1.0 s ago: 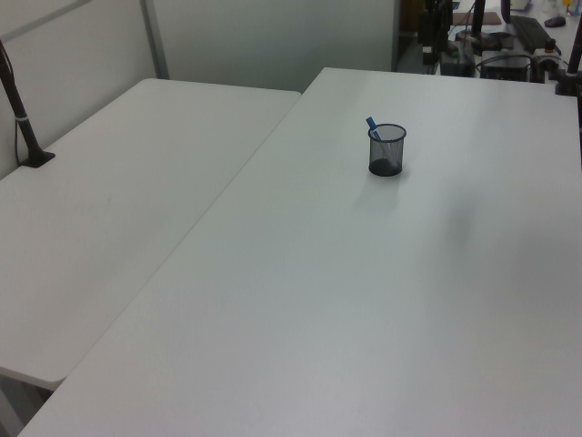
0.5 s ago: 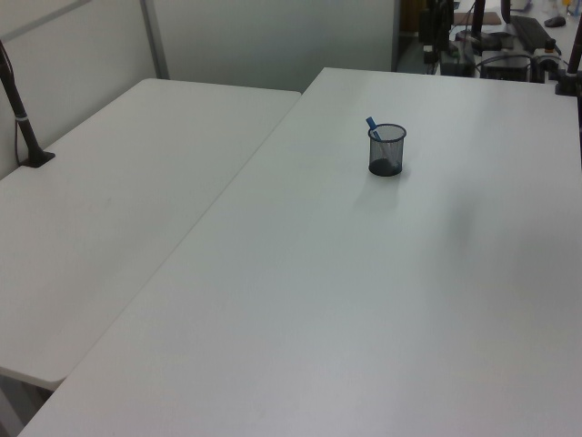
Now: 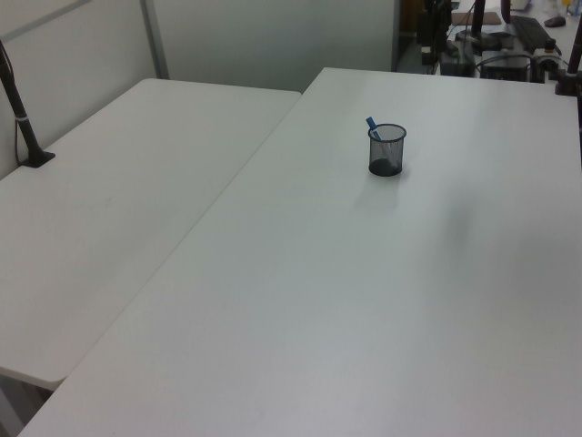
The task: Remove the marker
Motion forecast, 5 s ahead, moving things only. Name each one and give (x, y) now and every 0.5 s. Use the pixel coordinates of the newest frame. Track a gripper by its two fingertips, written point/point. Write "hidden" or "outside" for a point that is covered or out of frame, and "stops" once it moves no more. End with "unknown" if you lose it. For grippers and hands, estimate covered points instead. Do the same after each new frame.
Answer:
blue and white marker: (383, 142) (383, 142) (383, 142) (383, 142) (383, 142) (383, 143) (382, 137) (375, 112) (379, 117) (387, 193) (392, 231)
gripper: (441, 52)/(428, 65) (420, 48)/(406, 61) (398, 74)/(383, 89) (391, 97)/(379, 110) (384, 111)/(376, 122) (375, 120)/(370, 128) (370, 119)/(368, 122) (361, 73)/(359, 76) (364, 91)/(361, 93) (364, 170)/(362, 173) (369, 209)/(366, 214)

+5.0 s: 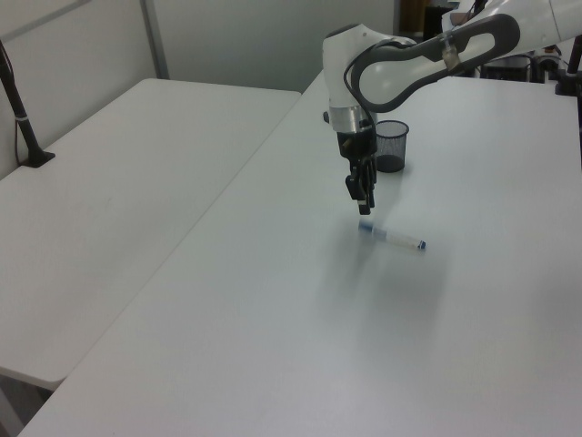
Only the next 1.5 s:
gripper: (369, 209)/(366, 215) (369, 195)/(359, 213) (384, 113)/(368, 131) (424, 66)/(404, 79)

